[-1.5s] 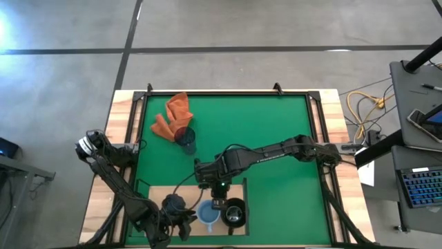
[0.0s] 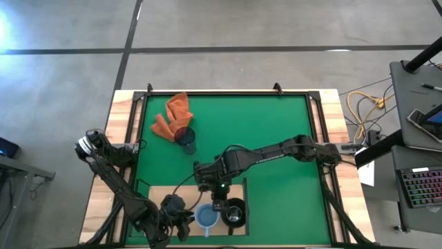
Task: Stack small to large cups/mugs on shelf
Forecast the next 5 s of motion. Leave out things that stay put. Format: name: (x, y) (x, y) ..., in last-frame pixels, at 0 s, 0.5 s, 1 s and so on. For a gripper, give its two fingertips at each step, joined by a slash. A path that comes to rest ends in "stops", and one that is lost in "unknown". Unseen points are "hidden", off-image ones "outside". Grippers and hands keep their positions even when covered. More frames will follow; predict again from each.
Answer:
robot's left gripper: (195, 215)/(197, 218) (189, 210)/(191, 213) (180, 194)/(182, 197) (178, 190)/(179, 194) (173, 184)/(174, 188) (173, 185)/(174, 189) (174, 190)/(175, 194) (173, 188)/(173, 192) (174, 193)/(175, 197) stops
robot's right gripper: (216, 204)/(216, 204) (210, 188)/(210, 188) (219, 160)/(219, 160) (239, 173)/(239, 173) (238, 170)/(238, 170) (240, 175)/(240, 175) (262, 209)/(262, 209) (264, 212)/(264, 212) (252, 211)/(252, 211) (248, 215)/(248, 215) (242, 212)/(242, 212)

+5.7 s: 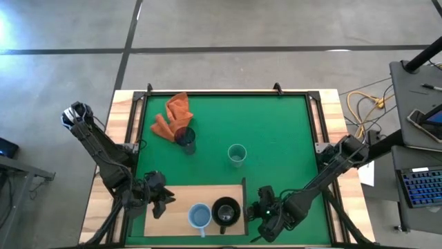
robot's left gripper: (174, 196)/(176, 199) (178, 203)/(179, 207) (180, 204)/(180, 207) (182, 200)/(183, 203) stops
robot's right gripper: (248, 207)/(248, 207) (263, 190)/(263, 190) (246, 185)/(246, 185) (227, 204)/(227, 204) (221, 214)/(221, 214) (213, 231)/(213, 231) (211, 232)/(211, 232) (208, 229)/(208, 229) (209, 230)/(209, 230) (208, 230)/(208, 230) (206, 228)/(206, 228)

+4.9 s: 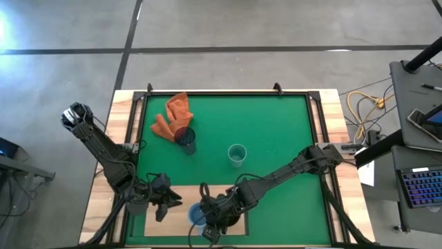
teal plastic cup: (237, 155) (237, 155) hidden hidden (237, 155) (237, 155) (233, 155) (215, 154) (196, 160) (191, 166) (192, 166)
robot's left gripper: (182, 199)/(182, 203) (182, 199)/(182, 203) (183, 195)/(183, 198) (173, 170)/(172, 174) (166, 147)/(165, 152) (153, 132)/(153, 136) (149, 129)/(148, 133) (149, 130)/(149, 134) (150, 136)/(149, 141) (152, 139)/(152, 143) (158, 146)/(158, 151)
robot's right gripper: (206, 228)/(206, 228) (203, 230)/(203, 230) (206, 167)/(206, 167) (237, 151)/(241, 148) (238, 143)/(243, 138) (237, 151)/(242, 146) (240, 153)/(243, 150) (226, 148)/(226, 148) (205, 154)/(205, 154) (199, 155)/(199, 155) (196, 159)/(198, 158)

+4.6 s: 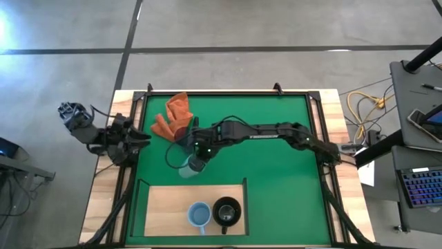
teal plastic cup: (191, 167) (192, 165) (193, 165) (193, 165) (192, 165) (192, 165) (183, 164) (170, 179) (166, 195) (169, 203) (173, 208)
robot's left gripper: (153, 140)/(153, 145) (159, 148)/(159, 154) (165, 153)/(166, 157) (178, 150)/(181, 155) (184, 151)/(188, 156) (186, 154)/(190, 159) (185, 157)/(185, 157) (160, 167)/(160, 167) (162, 180)/(162, 180) (164, 198)/(164, 198) (168, 202)/(168, 202)
robot's right gripper: (199, 157)/(199, 157) (195, 159)/(197, 157) (194, 154)/(198, 149) (206, 135)/(212, 130) (218, 130)/(225, 124) (218, 130)/(225, 124) (220, 129)/(226, 123) (220, 129)/(227, 123) (220, 132)/(226, 126) (219, 138)/(226, 132) (219, 142)/(226, 136)

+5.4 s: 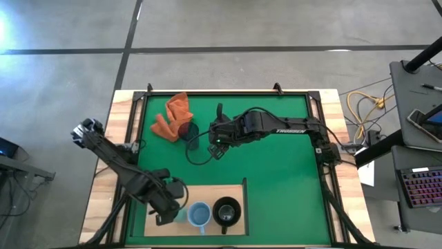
translucent purple cup: (189, 136) (189, 136) (189, 136) (189, 136) (189, 136) (189, 136) (189, 136) (189, 136) (189, 136) (185, 137) (174, 143)
robot's left gripper: (173, 201)/(173, 201) (175, 203)/(175, 203) (174, 201)/(174, 202) (173, 201)/(174, 207) (171, 206)/(172, 211) (169, 207)/(171, 213) (164, 202)/(166, 208) (162, 134)/(165, 138) (177, 119)/(180, 122) (181, 124)/(184, 128) (170, 129)/(170, 129)
robot's right gripper: (219, 142)/(226, 136) (219, 142)/(226, 136) (219, 142)/(226, 136) (219, 142)/(226, 136) (219, 142)/(226, 136) (219, 142)/(226, 136) (219, 144)/(226, 137) (226, 133)/(233, 127) (237, 120)/(245, 114) (238, 117)/(246, 111) (239, 112)/(247, 106)

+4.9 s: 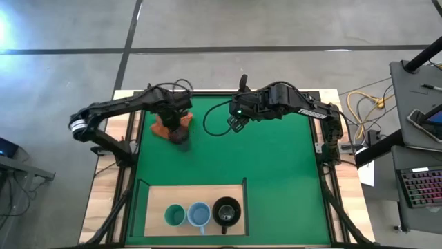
translucent purple cup: (180, 138) (153, 161) (147, 178) (150, 197) (150, 209) (150, 214) stops
robot's left gripper: (177, 128)/(177, 128) (146, 147)/(146, 147) (144, 164)/(144, 164) (141, 182)/(141, 182) (145, 197)/(145, 197) (149, 202)/(149, 202) (148, 207)/(148, 207) (148, 207)/(148, 207) (148, 204)/(148, 204) (148, 204)/(147, 206) (148, 204)/(148, 210)
robot's right gripper: (239, 113)/(246, 107) (240, 112)/(247, 105) (239, 115)/(246, 109) (240, 116)/(246, 110) (238, 127)/(245, 121) (231, 132)/(237, 126) stops

